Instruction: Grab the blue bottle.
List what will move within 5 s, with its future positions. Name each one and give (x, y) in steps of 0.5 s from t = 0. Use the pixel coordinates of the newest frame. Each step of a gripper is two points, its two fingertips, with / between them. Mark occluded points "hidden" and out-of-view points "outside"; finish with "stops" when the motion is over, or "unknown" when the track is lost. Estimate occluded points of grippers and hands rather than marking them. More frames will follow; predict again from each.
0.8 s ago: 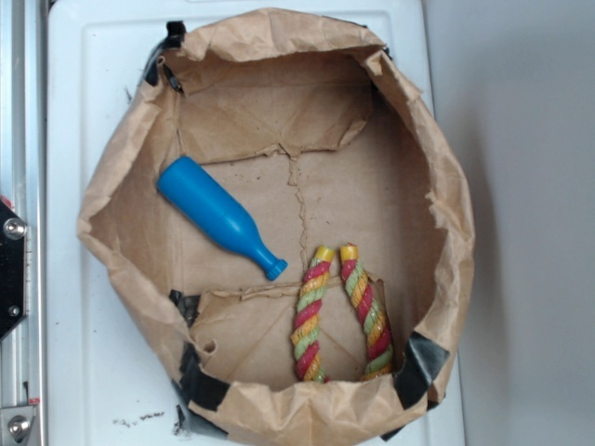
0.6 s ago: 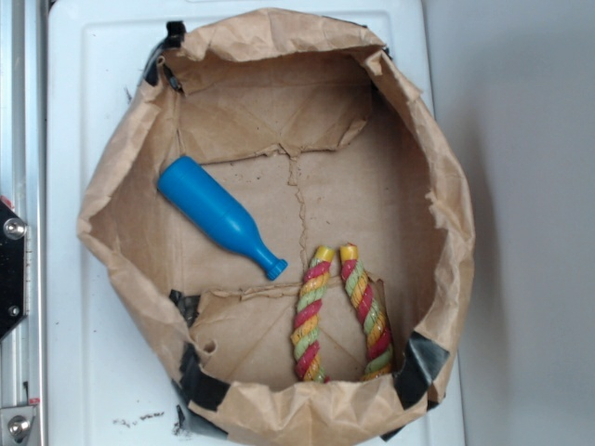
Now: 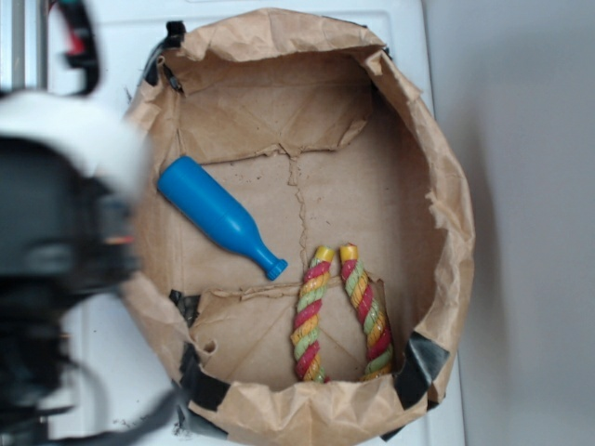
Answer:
blue plastic bottle: (218, 214) hidden (218, 214) (218, 214) (218, 214) (214, 215) (206, 221) (212, 219) (237, 204) (240, 204) (243, 194)
black robot gripper: outside (157, 346)/(224, 206) (178, 285)/(253, 188) (170, 259)/(252, 181) (152, 258)/(240, 181) (218, 237)/(306, 167) (271, 213)/(359, 150) (237, 203)/(324, 136) (168, 213)/(252, 137) (129, 240)/(212, 161) (159, 235)/(238, 151)

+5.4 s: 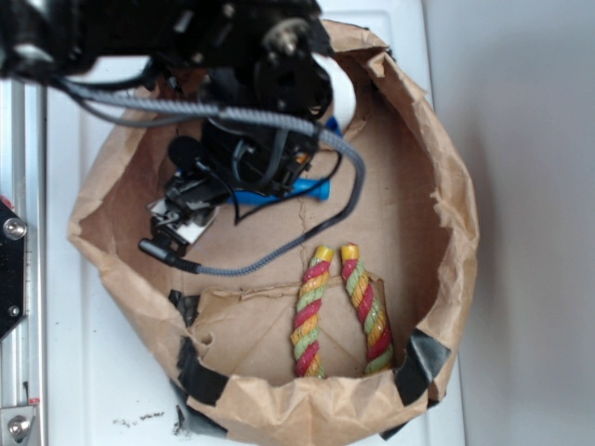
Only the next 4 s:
black robot gripper: (193, 223)/(268, 135) (192, 237)/(244, 143) (221, 237)/(244, 135) (238, 232)/(243, 135) (249, 226)/(248, 141) (261, 223)/(264, 153) (265, 224)/(278, 170) (267, 226)/(282, 175) (268, 229)/(286, 177)

